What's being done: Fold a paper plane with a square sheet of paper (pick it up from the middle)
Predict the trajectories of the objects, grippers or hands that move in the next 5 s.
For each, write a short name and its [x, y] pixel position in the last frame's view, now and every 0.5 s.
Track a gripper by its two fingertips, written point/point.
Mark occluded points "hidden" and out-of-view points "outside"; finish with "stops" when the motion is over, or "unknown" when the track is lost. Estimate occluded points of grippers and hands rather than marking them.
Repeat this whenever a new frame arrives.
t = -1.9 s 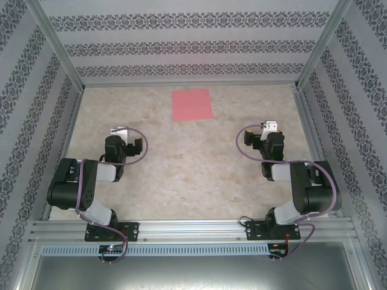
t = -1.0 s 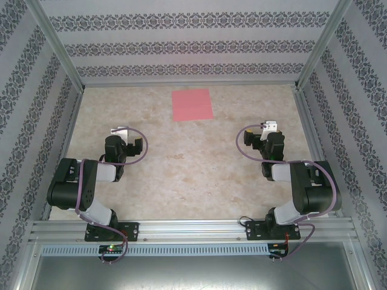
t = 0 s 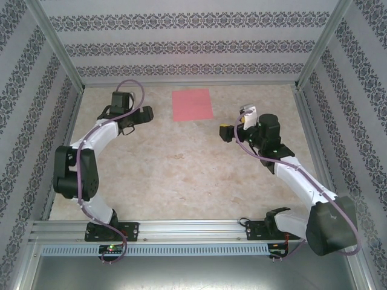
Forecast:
pink square paper sheet: [192, 105] [192, 105] [192, 105] [192, 105] [192, 113] [191, 127] [192, 137] stops
robot's left gripper: [130, 117]/[149, 114] [160, 110]/[179, 109] [172, 111]/[189, 112] [176, 113]/[194, 116] [176, 119]/[193, 123] [173, 138]/[191, 142] [177, 151]/[196, 154] [172, 147]/[193, 150] [152, 150]/[172, 150] [143, 150]/[162, 148] [143, 150]/[162, 147]
robot's right gripper: [221, 125]/[239, 119] [210, 125]/[227, 119] [211, 124]/[228, 118] [213, 124]/[230, 118] [217, 124]/[235, 120] [220, 129]/[238, 125] [222, 136]/[240, 133] [216, 143]/[234, 142] [197, 142]/[217, 140] [189, 140]/[208, 139] [185, 139]/[203, 139]

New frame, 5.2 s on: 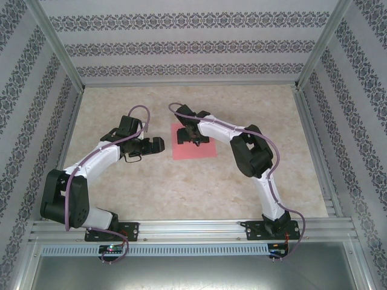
pink square paper sheet: [193, 140] [193, 140] [193, 140] [191, 141] [192, 142] [193, 142] [185, 134] [188, 147] [192, 154] stops
robot's left gripper: [143, 150]/[162, 147] [145, 152]/[163, 149] [146, 153]/[164, 150] [147, 153]/[164, 150] [148, 153]/[165, 150] [147, 152]/[165, 149] [146, 140]/[163, 136] [161, 141]/[174, 135] [182, 150]/[189, 147] [186, 150]/[191, 148] [188, 152]/[193, 151]
robot's right gripper: [184, 140]/[202, 140] [185, 141]/[201, 140] [185, 141]/[201, 140] [185, 143]/[199, 142] [188, 143]/[198, 143] [192, 140]/[196, 140] [184, 132]/[188, 132] [191, 148]/[194, 150] [196, 153]/[199, 155] [196, 152]/[201, 155] [197, 153]/[204, 157]

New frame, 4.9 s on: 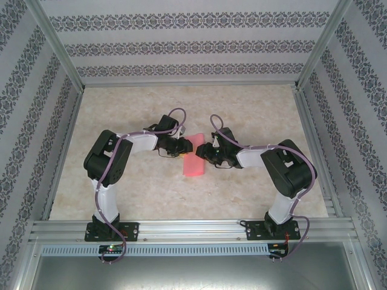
robot's left gripper: [188, 153]/[193, 151] [189, 152]/[194, 150] [189, 151]/[194, 150] [190, 150]/[195, 148] [188, 146]/[193, 145] [187, 147]/[192, 146] stops
robot's right gripper: [197, 153]/[202, 156] [199, 149]/[209, 151] [200, 150]/[210, 151] stops

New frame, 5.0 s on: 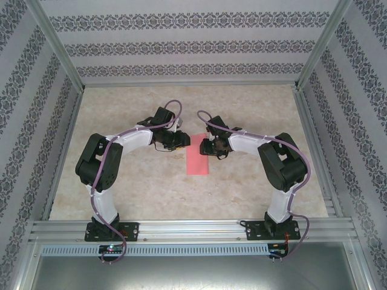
robot's left gripper: [185, 146]/[190, 145] [190, 151]/[194, 150] stops
robot's right gripper: [203, 152]/[209, 152] [203, 152]/[209, 152] [203, 152]/[209, 152] [203, 151]/[211, 151] [203, 145]/[208, 146] [201, 152]/[205, 153] [203, 150]/[206, 151] [203, 145]/[205, 145] [207, 138]/[210, 139] [208, 136]/[210, 136] [203, 142]/[205, 143]

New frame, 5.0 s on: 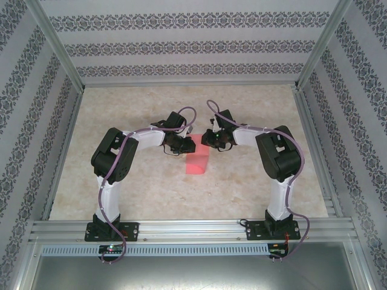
robot's right gripper: [203, 142]/[205, 143] [203, 138]/[204, 139] [203, 133]/[205, 134] [209, 132]/[211, 133] [200, 148]/[202, 148] [203, 153]/[205, 154] [202, 153]/[204, 153] [203, 160]/[205, 160] [206, 168]/[208, 168] [199, 160]/[200, 161] [198, 167]/[200, 167]

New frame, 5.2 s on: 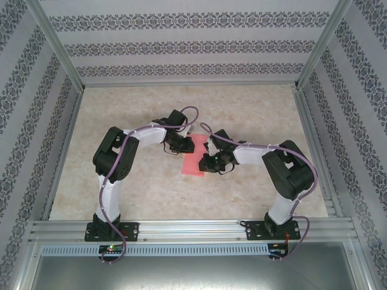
robot's right gripper: [200, 170]/[201, 170] [203, 177]/[204, 178] [198, 173]/[199, 174] [207, 180]/[209, 180] [208, 149]/[214, 152] [206, 138]/[212, 142] [205, 137]/[211, 140] [202, 140]/[208, 143] [200, 145]/[204, 147] [199, 144]/[201, 145] [199, 142]/[199, 142]

